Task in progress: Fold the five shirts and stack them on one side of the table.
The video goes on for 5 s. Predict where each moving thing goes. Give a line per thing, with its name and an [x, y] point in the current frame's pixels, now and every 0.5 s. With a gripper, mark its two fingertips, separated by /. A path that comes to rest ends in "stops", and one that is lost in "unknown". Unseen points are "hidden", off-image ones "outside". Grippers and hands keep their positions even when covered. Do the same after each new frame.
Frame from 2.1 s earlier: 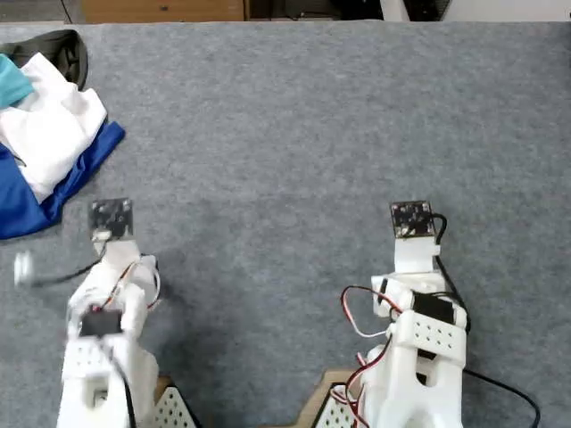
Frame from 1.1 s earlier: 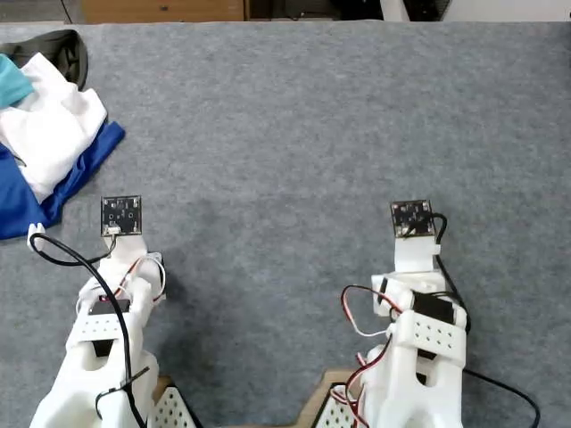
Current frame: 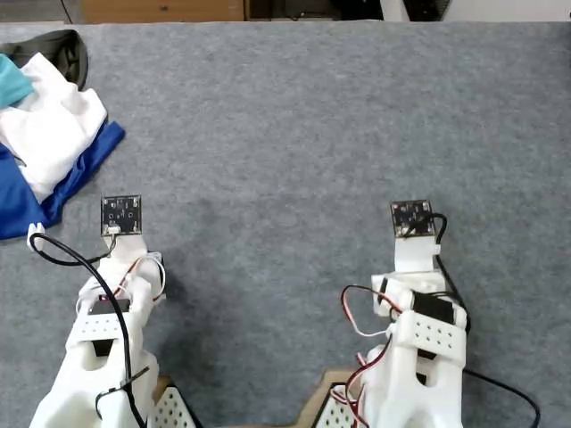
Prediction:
left gripper: [145, 275]/[154, 275] [145, 275]/[154, 275] [145, 275]/[154, 275] [145, 275]/[154, 275] [145, 275]/[154, 275] [145, 275]/[154, 275] [145, 275]/[154, 275] [145, 275]/[154, 275] [145, 275]/[154, 275] [145, 275]/[154, 275] [142, 260]/[151, 260]
right gripper: [400, 282]/[391, 282] [400, 282]/[391, 282] [400, 282]/[391, 282] [400, 282]/[391, 282] [400, 282]/[391, 282] [400, 282]/[391, 282] [400, 282]/[391, 282] [400, 282]/[391, 282] [400, 282]/[391, 282] [400, 282]/[391, 282] [407, 266]/[398, 266]

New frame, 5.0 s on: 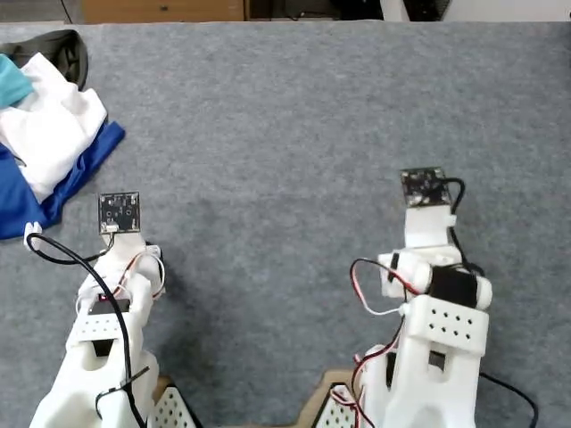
left gripper: [142, 260]/[151, 260] [120, 251]/[129, 250] [41, 213]/[53, 210] outside outside outside outside outside outside [0, 194]/[8, 173] [0, 177]/[5, 169]
right gripper: [407, 266]/[398, 266] [373, 256]/[364, 258] [366, 252]/[357, 254] [361, 240]/[352, 241] [352, 234]/[343, 236] [347, 233]/[338, 235] [345, 230]/[336, 232] [345, 230]/[336, 232] [345, 230]/[336, 232] [345, 229]/[336, 231] [345, 225]/[336, 226]

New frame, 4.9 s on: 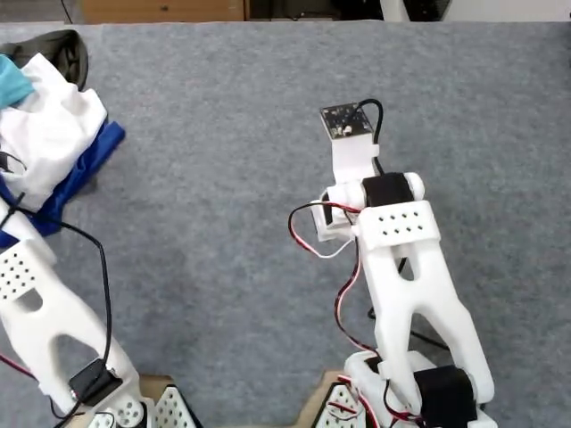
blue printed T-shirt: [37, 185] [40, 156] [43, 176] [45, 195] [46, 207] [46, 207] [44, 204] hidden hidden hidden hidden
white shirt: [46, 128] [46, 114] [46, 122] [46, 129] [46, 134] [46, 134] [46, 135] [46, 139] [47, 144] [47, 150] [47, 150]
right gripper: [345, 225]/[336, 226] [345, 225]/[336, 226] [367, 224]/[358, 225] [389, 223]/[380, 224] [397, 224]/[388, 224] [385, 227]/[376, 228] [380, 227]/[371, 228] [380, 225]/[371, 226] [380, 224]/[371, 225] [380, 224]/[371, 225] [413, 232]/[404, 232]

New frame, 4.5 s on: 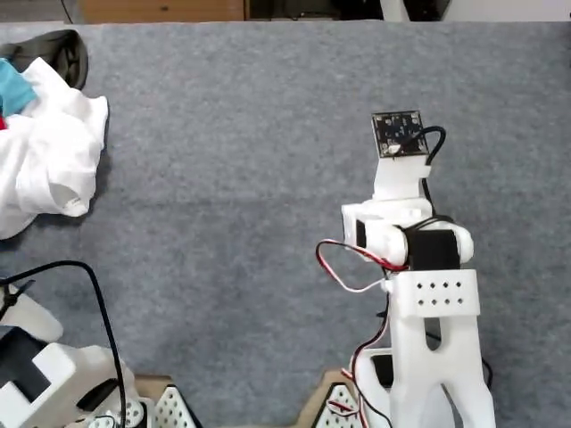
blue printed T-shirt: hidden hidden hidden [216, 251] [223, 255] [228, 259] [228, 259] [228, 259] [229, 258] [237, 254] [272, 243]
left gripper: outside outside outside [257, 241]/[269, 244] [116, 231]/[136, 228] [3, 230]/[27, 223] [1, 266]/[19, 262] [0, 294]/[13, 292] [0, 294]/[13, 292] [2, 292]/[18, 289] [13, 279]/[46, 273]
right gripper: [380, 224]/[371, 225] [413, 232]/[404, 232] [445, 241]/[437, 238] [478, 250]/[469, 245] [398, 212]/[379, 208] [319, 183]/[292, 181] [246, 190]/[220, 195] [186, 198]/[165, 208] [183, 202]/[175, 208] [213, 183]/[205, 187] [314, 138]/[305, 139]

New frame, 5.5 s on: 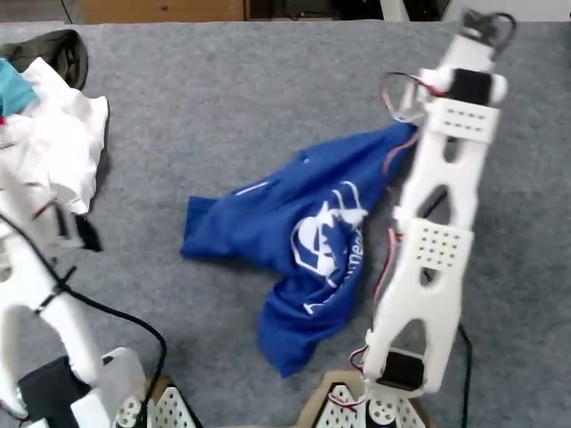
blue printed T-shirt: [303, 230] [360, 236] [408, 254] [424, 264] [440, 274] [450, 280] [450, 280] [450, 280] [450, 280] [448, 277] [450, 271]
left gripper: [54, 260]/[100, 251] [116, 247]/[163, 246] [130, 249]/[177, 250] [136, 256]/[183, 257] [142, 263]/[188, 265] [131, 268]/[178, 266] [110, 270]/[157, 261] [110, 270]/[157, 262] [111, 270]/[157, 262] [111, 270]/[157, 262] [142, 264]/[188, 260]
right gripper: [419, 126]/[410, 123] [516, 173]/[509, 169] [548, 197]/[540, 192] [496, 167]/[480, 163] [444, 137]/[420, 133] [388, 127]/[358, 125] [351, 144]/[319, 145] [350, 157]/[317, 159] [351, 163]/[319, 164] [346, 162]/[328, 162] [379, 152]/[368, 151]

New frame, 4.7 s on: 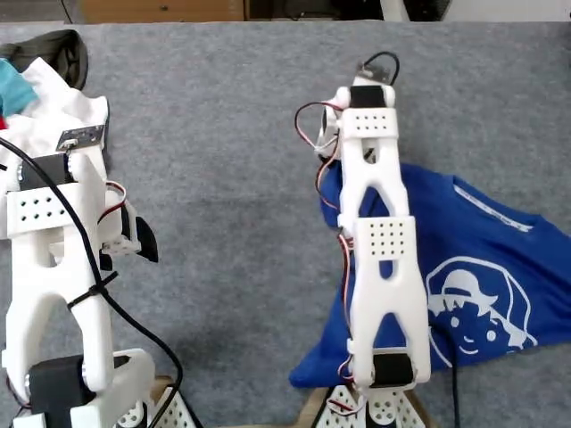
blue printed T-shirt: [446, 276] [452, 268] [458, 260] [462, 254] [462, 254] [461, 253] [454, 246] [412, 201] [360, 147] [317, 160] [302, 187]
left gripper: [111, 270]/[157, 262] [163, 261]/[208, 258] [216, 251]/[259, 254] [263, 245]/[303, 252] [286, 251]/[319, 259] [303, 255]/[328, 261] [294, 245]/[307, 249] [228, 175]/[241, 180] [148, 92]/[162, 97] [33, 147]/[50, 153] [14, 164]/[31, 166]
right gripper: [343, 161]/[332, 161] [403, 145]/[393, 144] [462, 129]/[454, 126] [510, 116]/[502, 112] [510, 116]/[502, 113] [509, 117]/[501, 113] [509, 115]/[501, 112] [531, 72]/[522, 70] [558, 18]/[548, 18] [569, 42]/[559, 44] [553, 52]/[544, 55]

